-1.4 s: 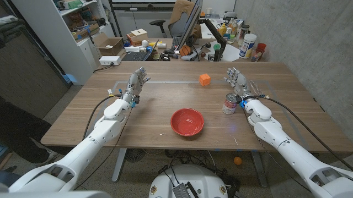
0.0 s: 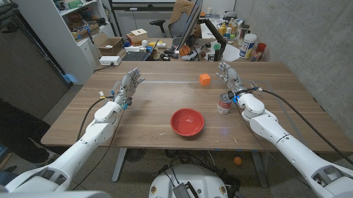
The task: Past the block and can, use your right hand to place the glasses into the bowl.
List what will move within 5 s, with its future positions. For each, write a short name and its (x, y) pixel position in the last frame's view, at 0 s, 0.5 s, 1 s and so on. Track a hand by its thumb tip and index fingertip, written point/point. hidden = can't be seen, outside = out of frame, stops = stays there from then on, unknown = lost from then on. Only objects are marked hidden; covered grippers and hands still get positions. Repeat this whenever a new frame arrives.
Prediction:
left robot hand: (145, 79)/(137, 68) (144, 78)/(136, 67) (144, 77)/(136, 67) (144, 77)/(136, 66) (144, 76)/(136, 65) (145, 75)/(137, 64) (147, 74)/(139, 63) (149, 74)/(142, 63) (151, 74)/(144, 63) (153, 74)/(147, 63) (155, 75)/(148, 63)
right robot hand: (216, 74)/(220, 63) (218, 70)/(221, 59) (219, 66)/(221, 54) (220, 61)/(222, 50) (219, 54)/(221, 47) (219, 48)/(221, 44) (224, 47)/(230, 45) (234, 48)/(242, 47) (248, 51)/(254, 50) (251, 57)/(262, 53) (253, 60)/(266, 57)

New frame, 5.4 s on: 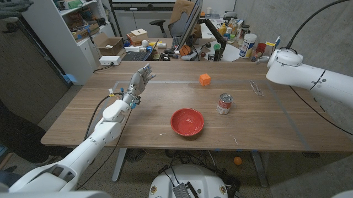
right robot hand: (256, 63)/(267, 59) (254, 66)/(265, 62) (252, 69)/(263, 65) (252, 73)/(263, 68) (251, 79)/(262, 71) (251, 82)/(261, 74) (250, 85)/(259, 76) (249, 88)/(260, 80) (252, 90)/(260, 81) (256, 91)/(261, 83) (261, 93)/(261, 84)
gloved human hand: (21, 14)/(33, 3) (28, 21)/(41, 11) (35, 28)/(49, 19) (43, 35)/(56, 27) (48, 41)/(62, 33) (53, 46)/(67, 38) (57, 51)/(72, 44) (59, 58)/(74, 51) (58, 62)/(73, 55) (58, 65)/(71, 59) (57, 69)/(69, 63)

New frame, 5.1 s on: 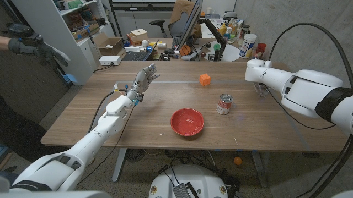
clear safety glasses: (259, 89) (259, 89) (258, 87) (258, 83) hidden hidden hidden (245, 61) (237, 59) (228, 59) (218, 59)
left robot hand: (159, 75)/(154, 64) (161, 75)/(155, 64) (162, 75)/(156, 64) (162, 75)/(156, 64) (163, 75)/(156, 63) stops
right robot hand: (261, 93)/(261, 84) (261, 93)/(261, 85) (259, 91)/(259, 83) (260, 86)/(260, 79) (258, 79)/(258, 73) (255, 73)/(255, 67) (250, 67)/(251, 61) (245, 62)/(246, 56) (236, 60)/(237, 54) (227, 59)/(227, 53) (215, 59)/(216, 54)
gloved human hand: (57, 70)/(68, 64) (55, 67)/(64, 62) (51, 59)/(61, 56) (44, 50)/(59, 47) (39, 41)/(55, 39) (32, 34)/(48, 33) (24, 29)/(40, 26) (16, 22)/(31, 19) outside outside outside

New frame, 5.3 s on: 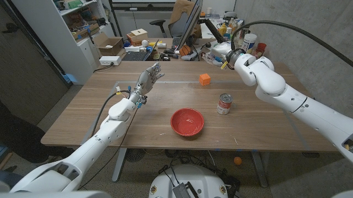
clear safety glasses: (212, 59) (204, 64) (199, 71) (196, 77) (195, 84) (194, 92) (193, 100) (190, 105) (190, 110) (190, 115) (191, 119)
left robot hand: (164, 74)/(158, 63) (164, 75)/(158, 64) (162, 75)/(156, 63) (160, 75)/(153, 63) (152, 74)/(144, 61) (146, 73)/(137, 59) (142, 72)/(134, 58) stops
right robot hand: (208, 59)/(209, 54) (199, 64)/(200, 58) (196, 70)/(196, 64) (193, 76)/(192, 71) (193, 84)/(191, 78) (192, 91)/(190, 86) (190, 99)/(189, 94) (188, 104)/(186, 99) (187, 109)/(186, 104) (188, 114)/(186, 109) (188, 119)/(187, 113)

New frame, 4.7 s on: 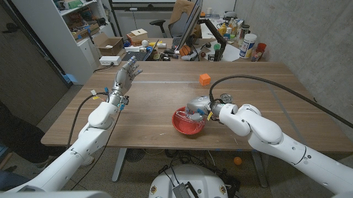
clear safety glasses: (190, 118) (191, 121) (191, 124) (189, 126) (189, 127) (190, 127) stops
right robot hand: (188, 117)/(186, 112) (189, 120)/(187, 115) (188, 123)/(187, 117) (187, 126)/(186, 117) (185, 127)/(186, 117) (183, 124)/(184, 115) (181, 121)/(183, 113) (179, 117)/(182, 110) (177, 114)/(180, 107) (176, 109)/(179, 102) (177, 103)/(179, 95)

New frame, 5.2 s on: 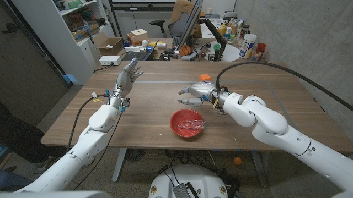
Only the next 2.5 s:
left robot hand: (143, 72)/(135, 58) (143, 73)/(135, 58) (141, 73)/(132, 59) (138, 73)/(129, 59) (135, 73)/(126, 59) (133, 73)/(124, 59)
right robot hand: (177, 101)/(179, 93) (179, 96)/(180, 87) (178, 92)/(179, 83) (179, 85)/(181, 76) (179, 78)/(182, 70) (179, 74)/(183, 65)

